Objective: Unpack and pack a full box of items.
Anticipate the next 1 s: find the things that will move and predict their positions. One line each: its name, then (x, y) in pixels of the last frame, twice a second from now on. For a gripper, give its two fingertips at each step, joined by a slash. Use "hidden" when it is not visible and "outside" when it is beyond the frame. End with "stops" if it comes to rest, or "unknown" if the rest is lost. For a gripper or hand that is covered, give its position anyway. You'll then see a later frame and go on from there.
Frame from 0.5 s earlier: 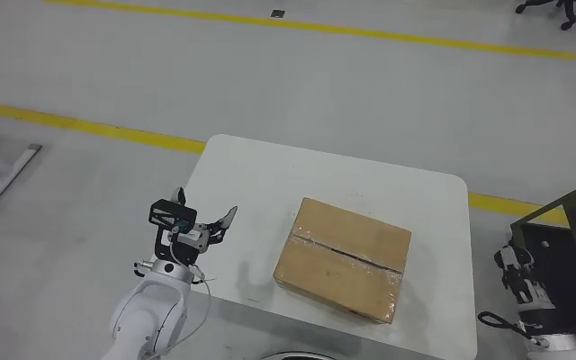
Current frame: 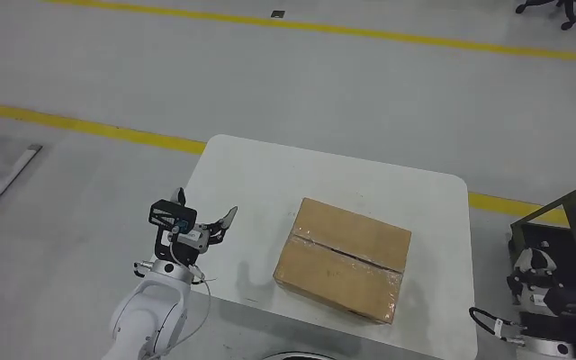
robot's right gripper: (525, 246)/(526, 247) (498, 247)/(560, 256) (498, 247)/(560, 256)

